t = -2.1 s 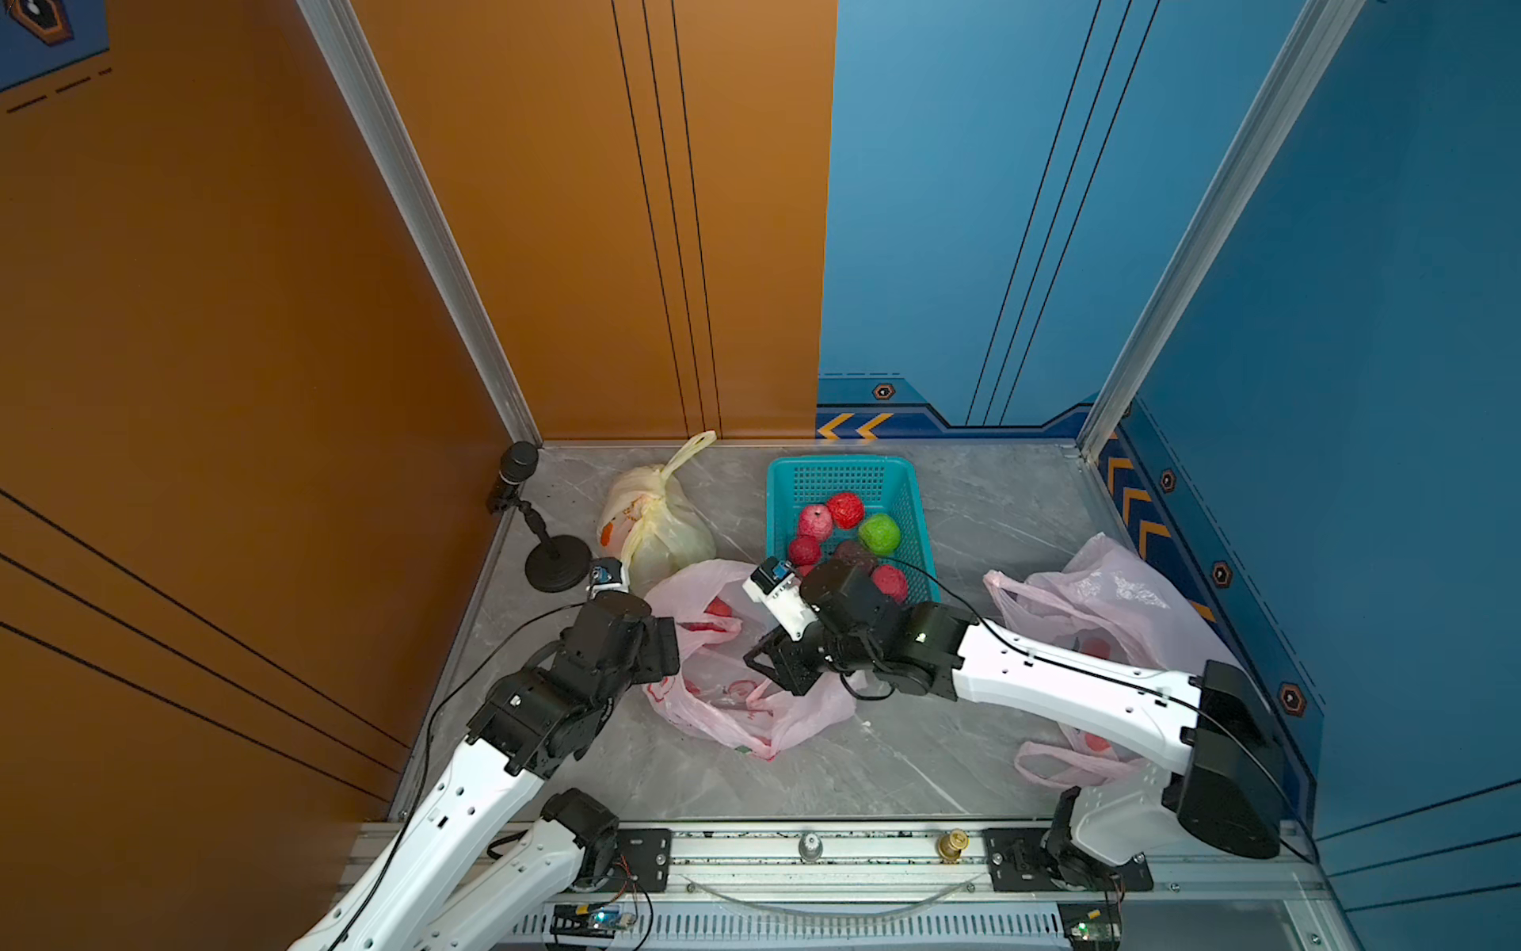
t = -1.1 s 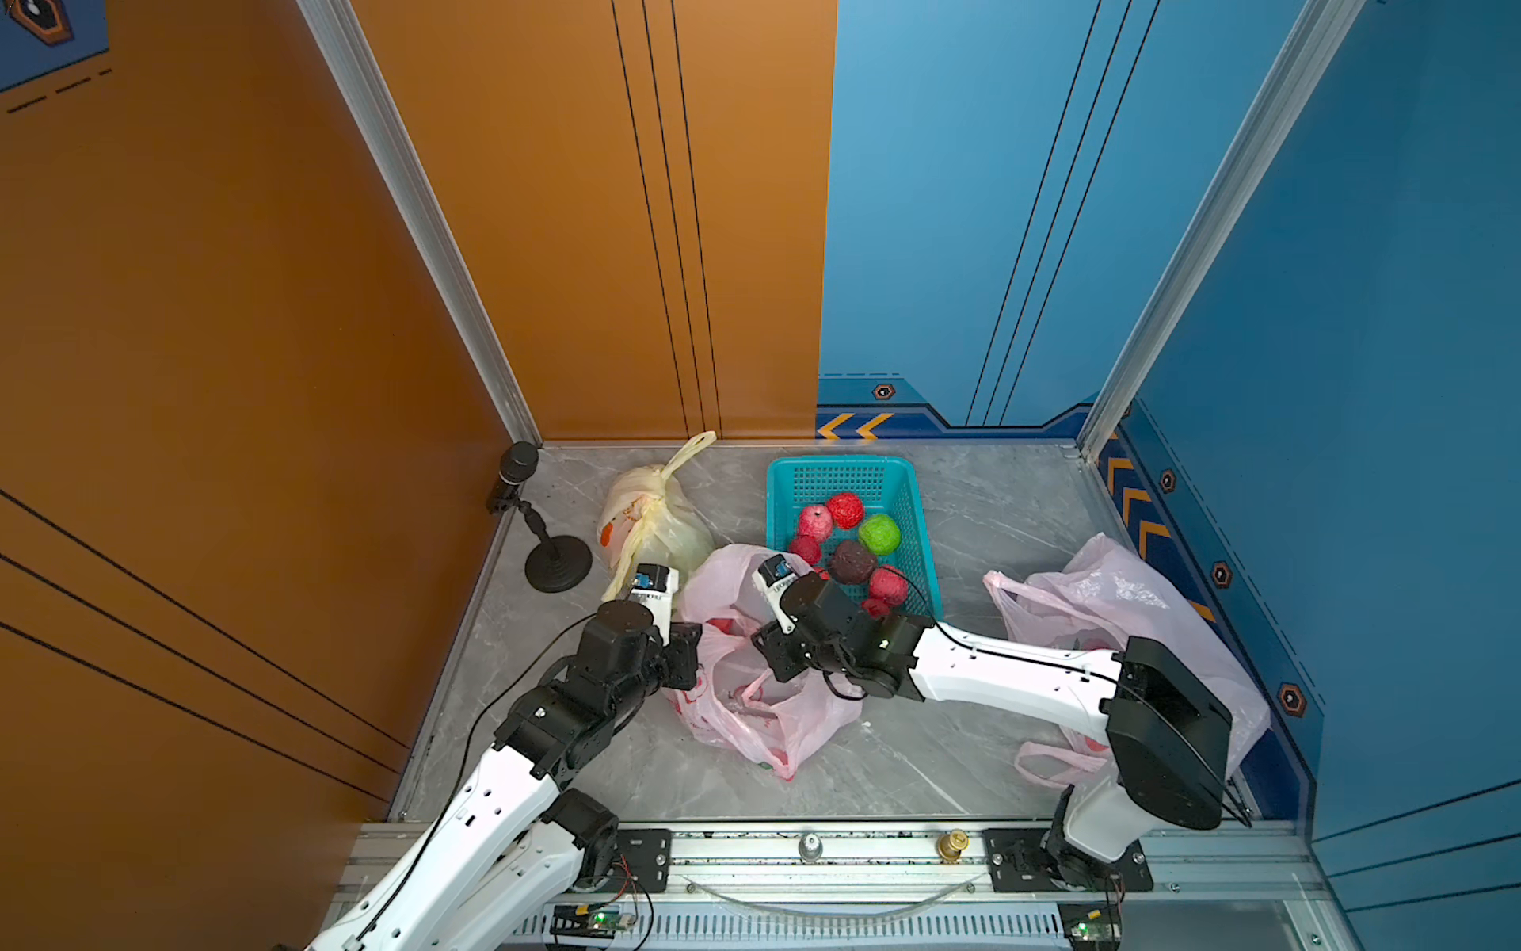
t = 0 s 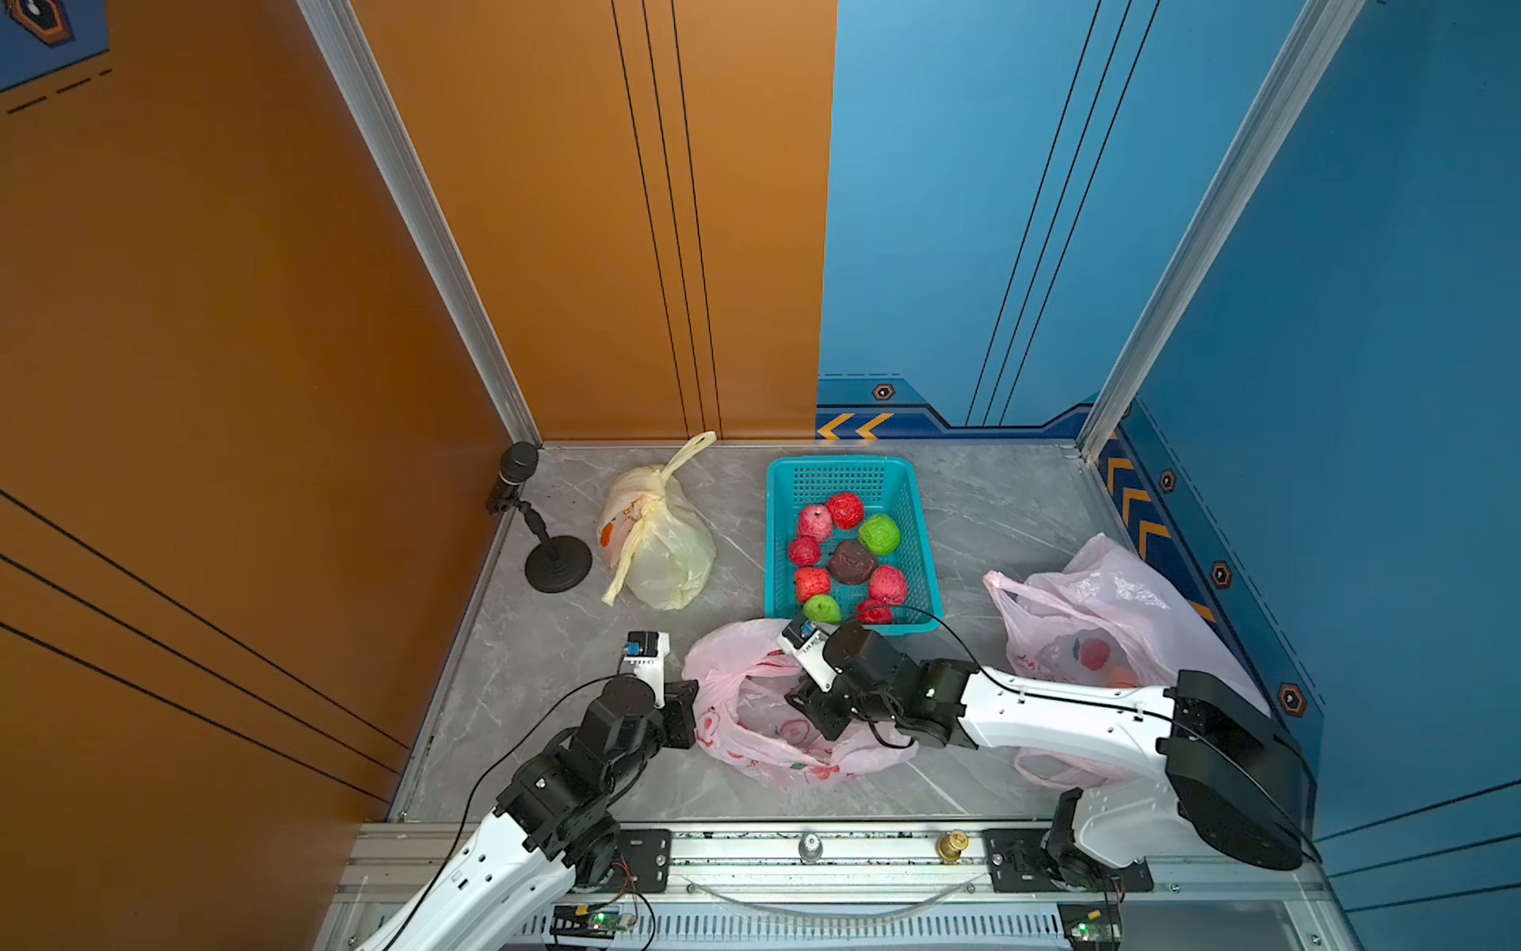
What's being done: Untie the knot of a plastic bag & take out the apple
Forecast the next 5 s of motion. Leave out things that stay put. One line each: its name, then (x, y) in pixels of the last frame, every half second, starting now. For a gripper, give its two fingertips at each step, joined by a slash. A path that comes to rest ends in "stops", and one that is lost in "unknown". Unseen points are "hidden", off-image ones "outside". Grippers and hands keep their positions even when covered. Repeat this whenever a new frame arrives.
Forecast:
robot's left gripper: (697, 687)/(697, 687) (683, 721)/(683, 721) (699, 707)/(699, 707) (703, 713)/(703, 713) (704, 713)/(704, 713) (706, 712)/(706, 712) (710, 719)/(710, 719) (713, 722)/(713, 722) (695, 698)/(695, 698) (678, 690)/(678, 690) (665, 668)/(696, 673)
robot's right gripper: (787, 700)/(800, 685) (778, 695)/(795, 678) (744, 675)/(762, 660) (753, 650)/(780, 640) (753, 662)/(773, 656) (751, 656)/(774, 650) (733, 654)/(775, 645) (723, 651)/(761, 642) (746, 642)/(774, 630) (776, 693)/(796, 670) (779, 683)/(802, 661)

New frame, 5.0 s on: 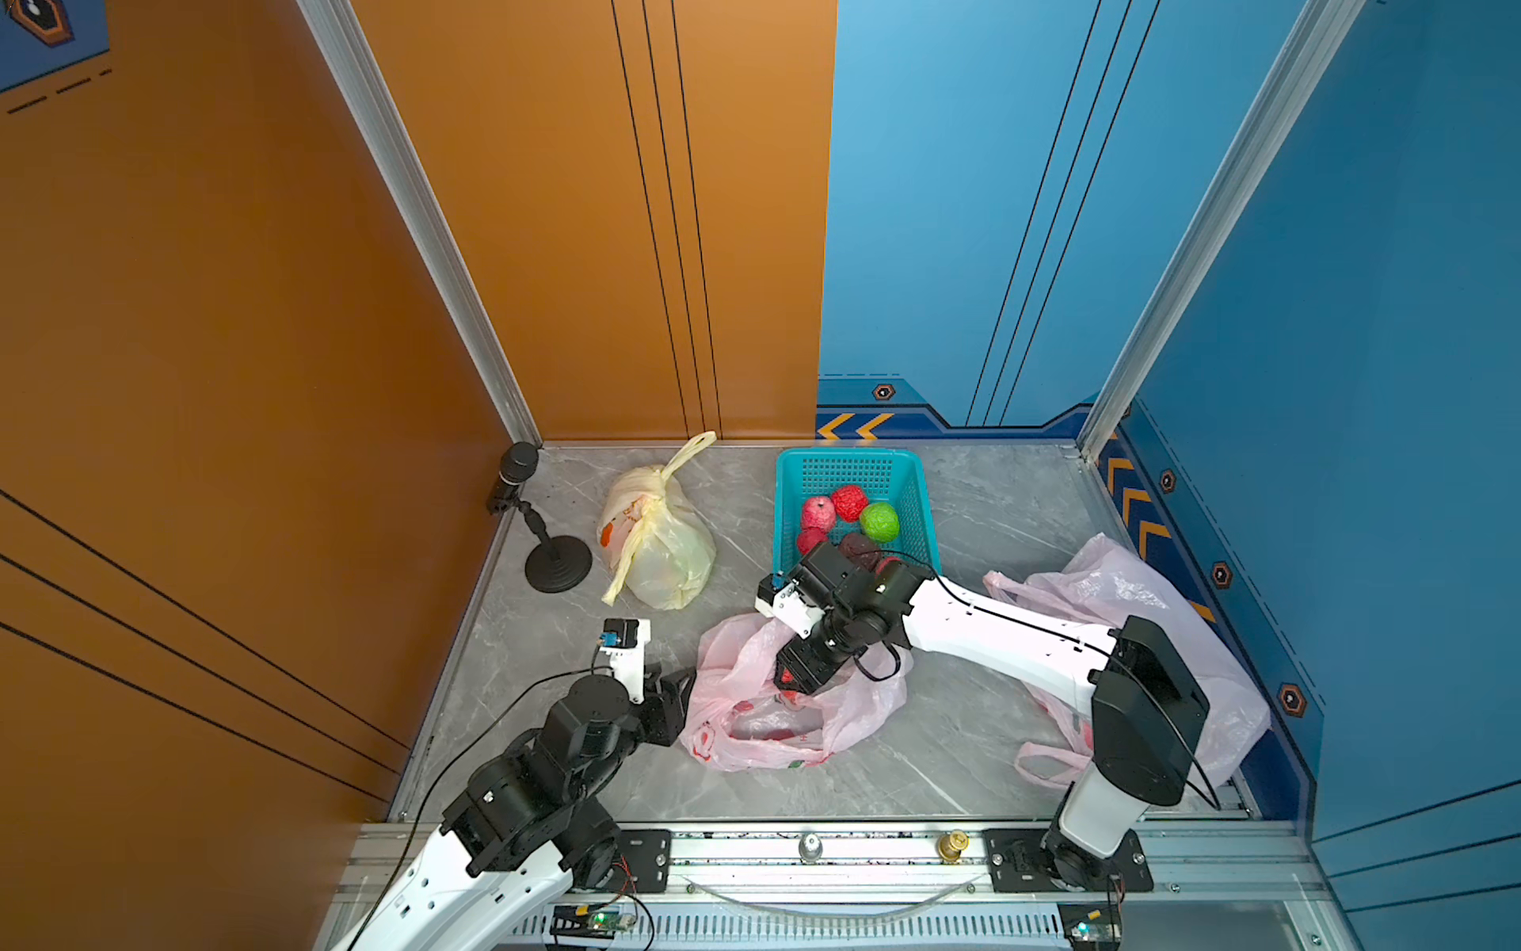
pink plastic bag: (794, 689) (800, 694) (796, 701) (766, 696) (742, 689) (702, 671) (701, 653) (720, 649) (747, 619) (837, 528) (1060, 461)
red apple: (791, 678) (793, 683) (789, 694) (792, 667) (872, 518) hidden hidden (837, 521) (837, 521) hidden (837, 521)
robot's left gripper: (665, 668)/(696, 673) (719, 674)/(754, 690) (726, 649)/(726, 649) (692, 646)/(692, 646) (658, 632)/(658, 632) (639, 607)/(639, 607) (662, 576)/(662, 576) (692, 568)/(692, 568) (715, 558)/(723, 559) (686, 536)/(742, 549) (630, 523)/(686, 522)
robot's right gripper: (779, 683)/(802, 661) (781, 686)/(804, 664) (778, 708)/(797, 683) (778, 699)/(785, 670) (864, 540)/(897, 531) (842, 529)/(874, 520) (824, 549)/(863, 540) (800, 597)/(822, 558) (776, 611)/(787, 589) (935, 456)/(936, 455) (1137, 468)/(1138, 468)

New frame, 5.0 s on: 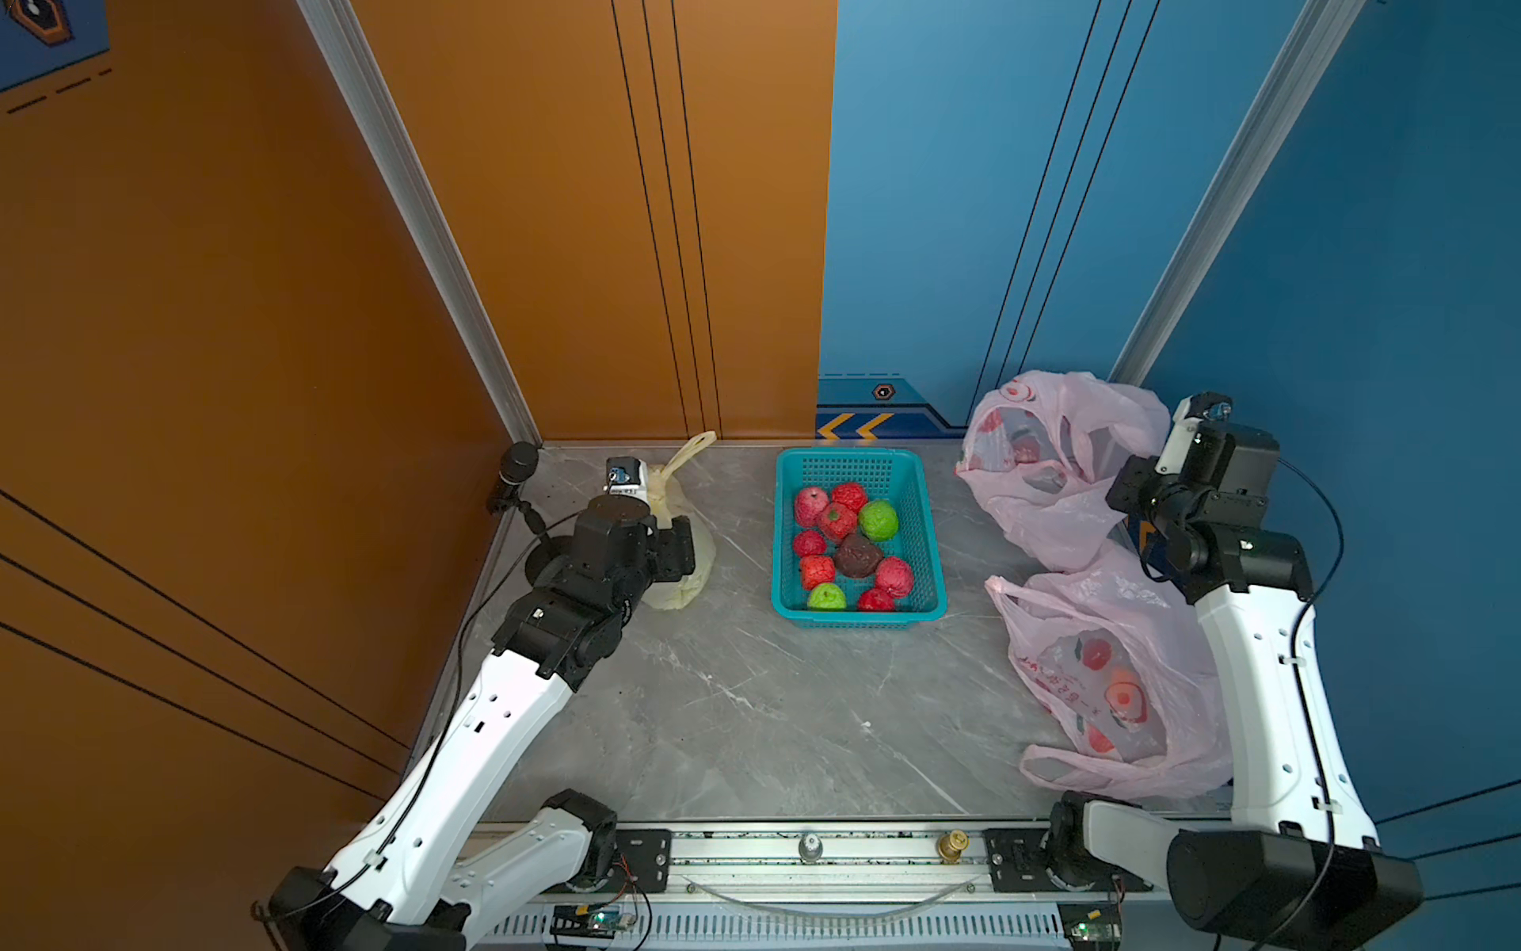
pink plastic bag: (1060, 461) (1069, 467) (1067, 467) (1059, 513) (1035, 519) stops
yellow plastic bag: (656, 535) (656, 535) (656, 535) (660, 536) (685, 559) (725, 603) (728, 609) stops
pink plastic bag: (1126, 675) (1134, 685) (1134, 687) (1135, 693) stops
robot's left gripper: (630, 523)/(686, 522) (631, 529)/(680, 524) (614, 537)/(664, 529) (630, 535)/(674, 528) (679, 535)/(683, 535) (708, 604)/(730, 603) (651, 574)/(687, 565) (694, 566)/(723, 562) (722, 572)/(723, 571) (681, 547)/(681, 547) (655, 510)/(655, 510)
robot's right gripper: (1137, 468)/(1138, 468) (1093, 409)/(1094, 409) (1143, 410)/(1144, 411) (1098, 503)/(1104, 506) (1069, 469)/(1094, 474) (824, 572)/(841, 563) (745, 615)/(772, 600) (719, 600)/(738, 592) (729, 603)/(730, 603) (762, 636)/(763, 635) (797, 681)/(798, 680)

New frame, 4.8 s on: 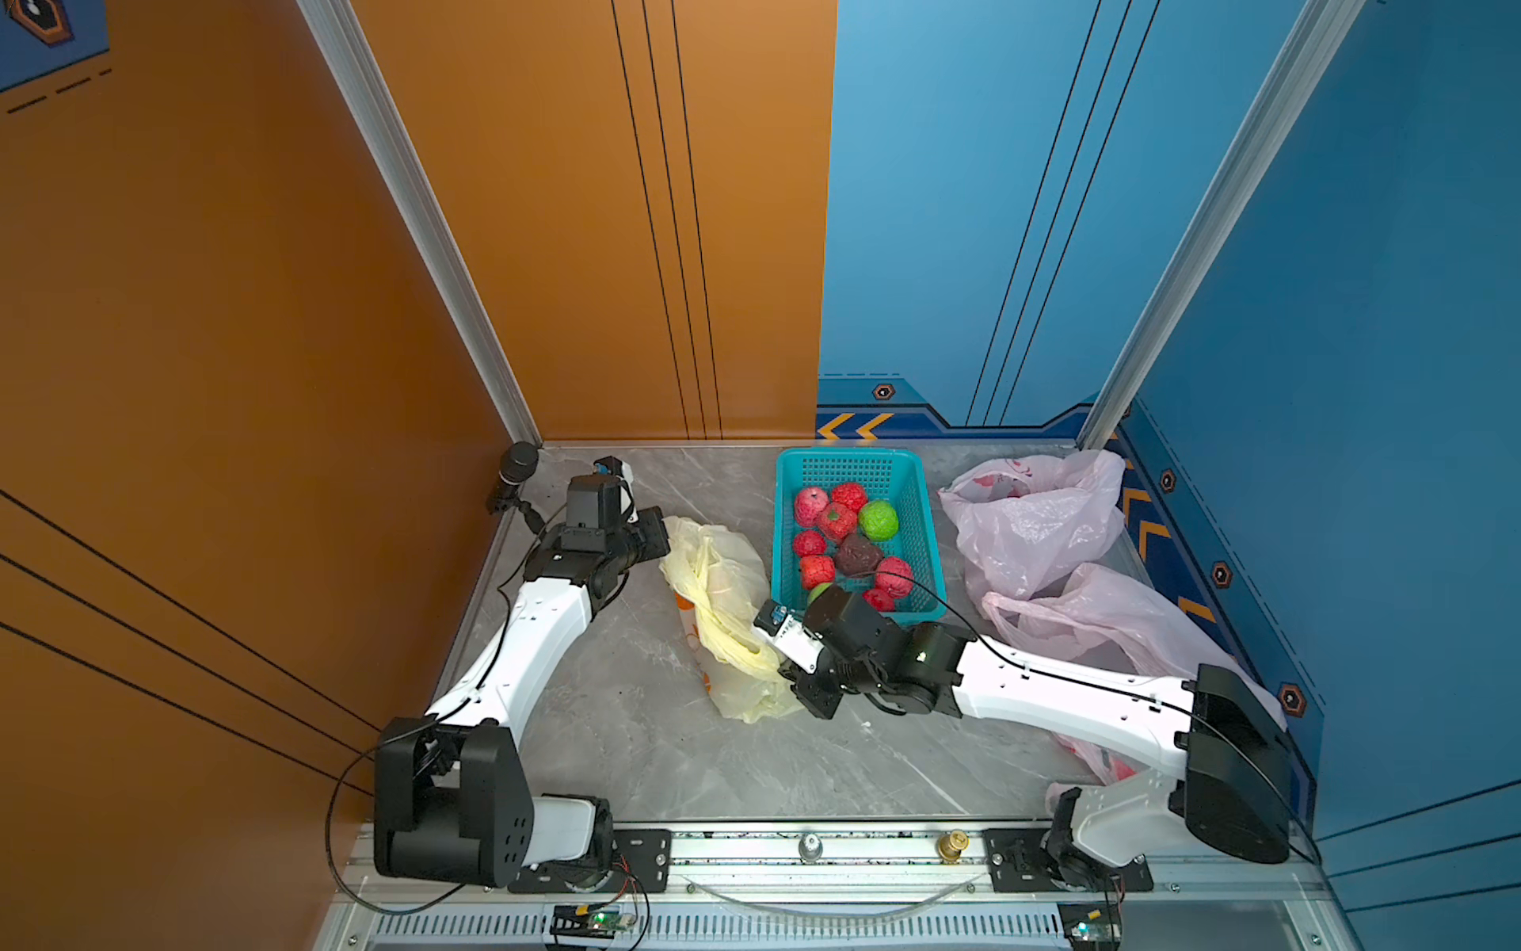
yellow plastic bag: (732, 618) (736, 620) (738, 625) (739, 628) (743, 630) (721, 615) (723, 617) (720, 616) (714, 614) (710, 601) (707, 596)
robot's left gripper: (657, 524)/(657, 524) (650, 508)/(650, 508) (660, 510)/(678, 506) (654, 547)/(687, 542) (694, 579)/(715, 576) (691, 528)/(691, 528) (674, 504)/(694, 497) (633, 594)/(668, 583) (629, 627)/(663, 613) (640, 663)/(669, 645) (585, 651)/(609, 622)
robot's right gripper: (782, 672)/(783, 671) (810, 675)/(810, 674) (786, 668)/(801, 643) (711, 634)/(736, 606) (734, 640)/(747, 625) (735, 672)/(736, 670) (726, 694)/(736, 668) (728, 607)/(758, 582) (734, 585)/(735, 585) (737, 537)/(738, 537) (732, 548)/(732, 548)

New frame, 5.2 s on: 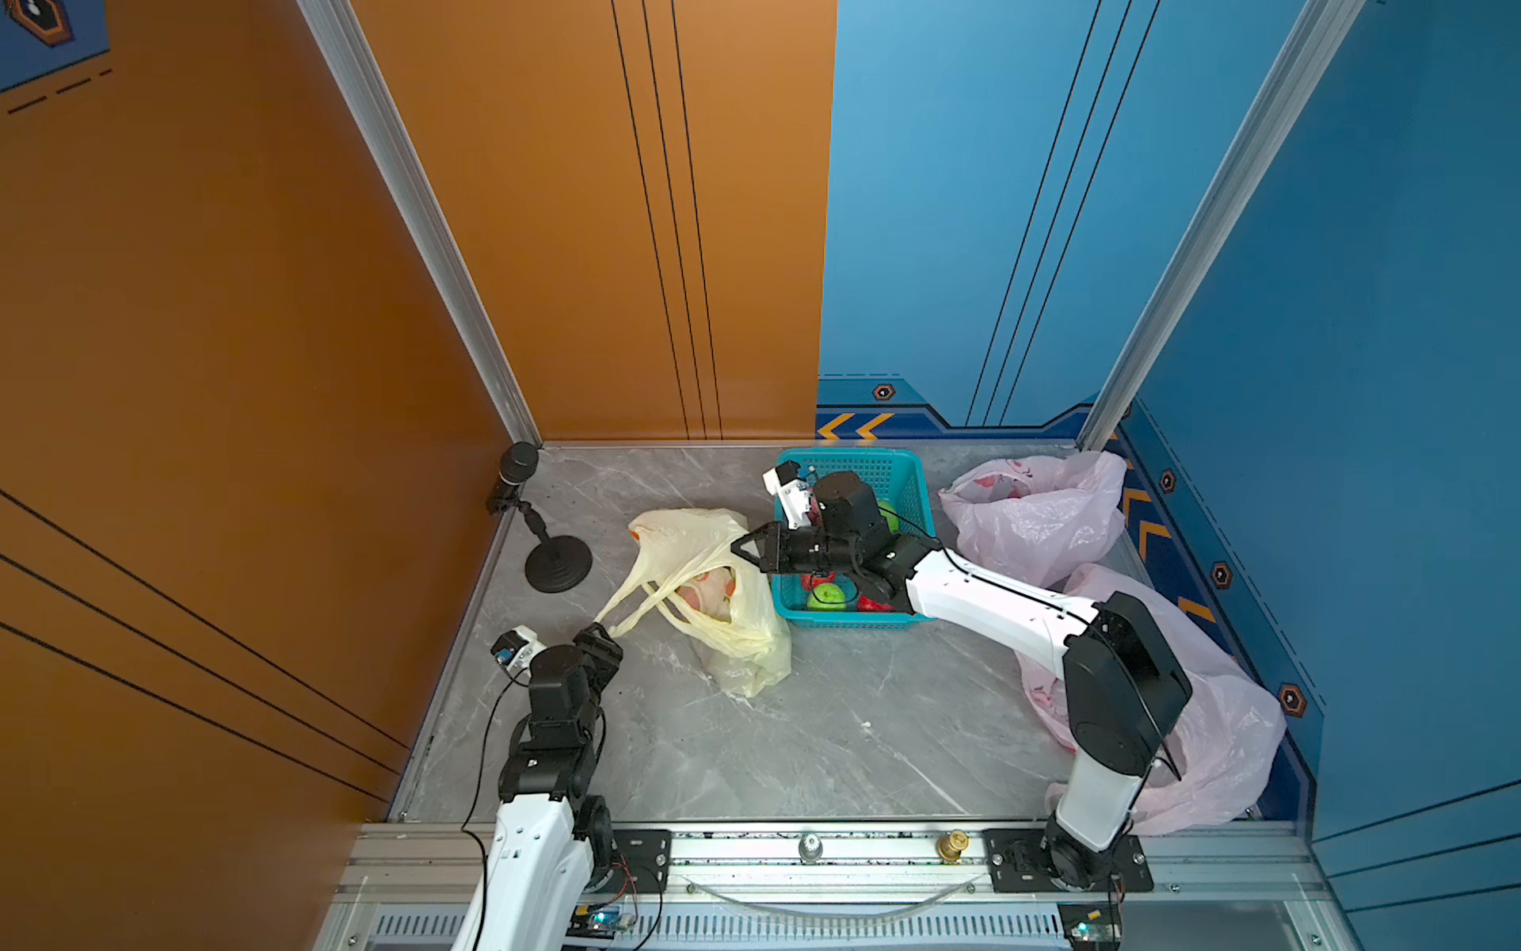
yellow plastic bag: (706, 597) (706, 598) (706, 599) (706, 599) (708, 601) (708, 600) (716, 592) (710, 599) (713, 608) (718, 616) (724, 624)
robot's left gripper: (574, 658)/(598, 626) (585, 591)/(620, 565) (703, 599)/(718, 595) (711, 592)/(717, 590) (725, 584)/(732, 582) (714, 624)/(720, 623) (677, 672)/(687, 671) (668, 676)/(688, 673) (620, 583)/(685, 584) (634, 555)/(695, 571) (688, 566)/(713, 576)
robot's right gripper: (734, 546)/(734, 546) (727, 558)/(727, 558) (722, 550)/(723, 550) (722, 545)/(723, 545) (718, 552)/(718, 552) (732, 547)/(733, 547) (750, 519)/(751, 519) (734, 534)/(735, 533) (716, 568)/(716, 567) (725, 566)/(726, 565) (734, 564)/(734, 563)

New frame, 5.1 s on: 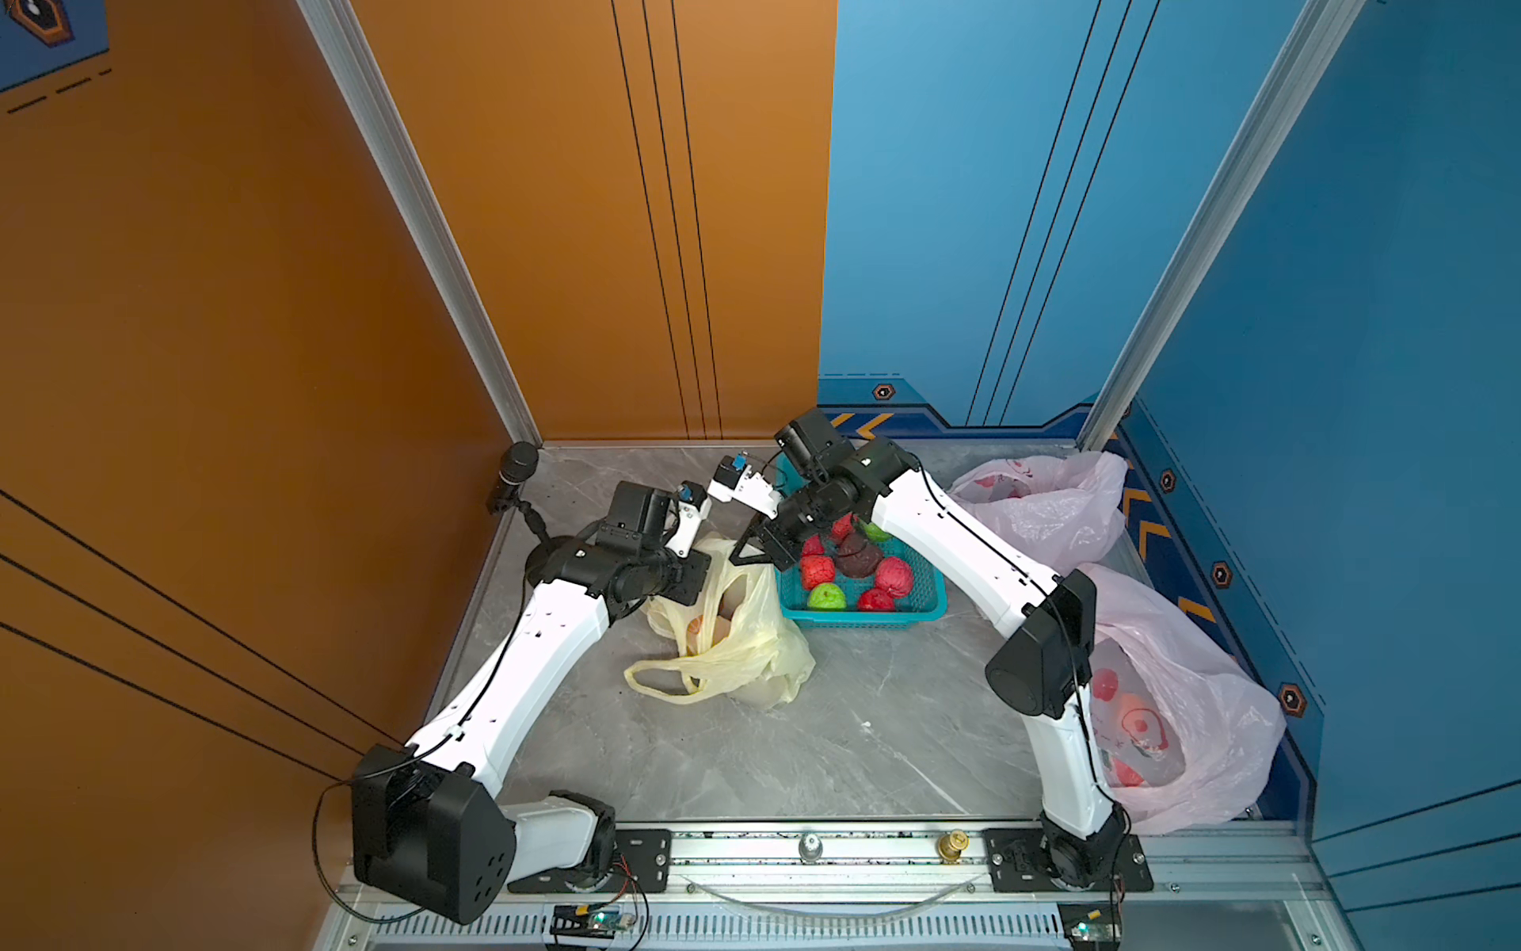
yellow plastic bag: (725, 625) (701, 632) (692, 647) (682, 652) (685, 657) (689, 663) (701, 659) (715, 660) (720, 657) (720, 647) (720, 635)
robot's left gripper: (698, 567)/(699, 568) (659, 575)/(659, 575) (651, 605)/(651, 605) (645, 601)/(645, 601) (628, 608)/(629, 608) (601, 608)/(601, 608) (601, 607)/(601, 607) (630, 560)/(663, 544) (662, 624)/(706, 619) (677, 669)/(691, 668) (657, 609)/(657, 609)
robot's right gripper: (733, 561)/(733, 560) (762, 558)/(777, 545) (701, 651)/(716, 634) (683, 613)/(698, 601) (717, 645)/(730, 632) (755, 678)/(765, 664) (777, 678)/(787, 663) (726, 696)/(740, 672) (724, 644)/(742, 630) (739, 665)/(760, 650) (758, 689)/(778, 675)

